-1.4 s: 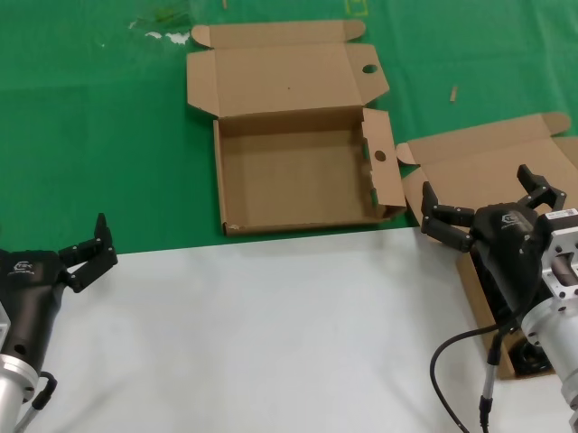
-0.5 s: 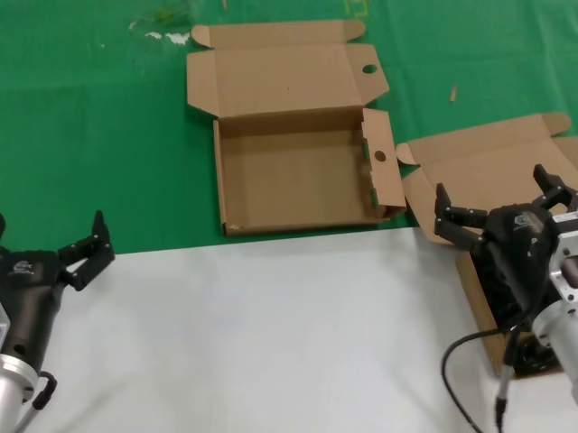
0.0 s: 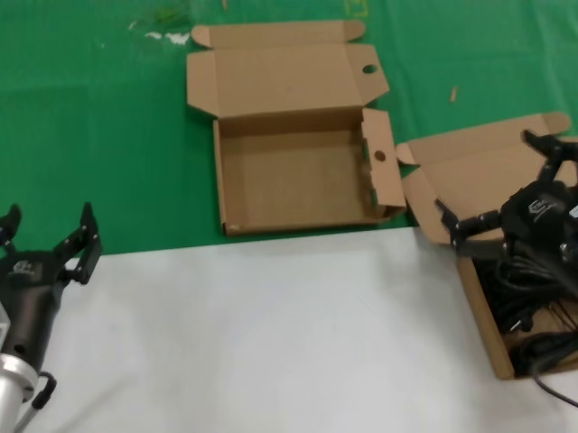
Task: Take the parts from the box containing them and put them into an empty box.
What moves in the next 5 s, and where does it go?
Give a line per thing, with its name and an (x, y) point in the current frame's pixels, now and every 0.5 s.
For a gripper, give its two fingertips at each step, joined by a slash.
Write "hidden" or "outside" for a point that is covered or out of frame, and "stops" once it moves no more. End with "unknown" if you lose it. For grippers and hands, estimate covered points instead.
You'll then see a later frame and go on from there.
bundled black power cable: (542, 274) (542, 274) (542, 274) (542, 274) (539, 270) (533, 261) (502, 241) (368, 161) (333, 174) (298, 187) (280, 198)
robot's left gripper: (15, 208)/(84, 207) (35, 203)/(67, 202) (35, 203)/(67, 202) (49, 201)/(55, 201) stops
robot's right gripper: (438, 210)/(519, 142) (497, 340)/(508, 243) (544, 346)/(526, 251) (558, 326)/(540, 248) (553, 294)/(544, 248) (542, 278)/(539, 261) (535, 258)/(533, 243) (389, 173)/(388, 158) (298, 172)/(298, 158) (292, 180)/(290, 162) (302, 177)/(303, 131)

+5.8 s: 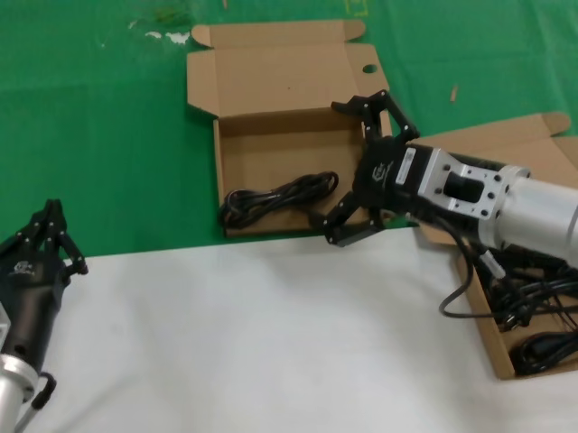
robot's left gripper: (48, 201)/(55, 201) (38, 202)/(65, 202) (21, 206)/(79, 205) (2, 213)/(93, 211) outside/(98, 214) stops
robot's right gripper: (300, 208)/(332, 116) (296, 195)/(347, 100) (308, 174)/(377, 94) (339, 163)/(422, 103) (384, 167)/(473, 130) (427, 186)/(520, 169) stops

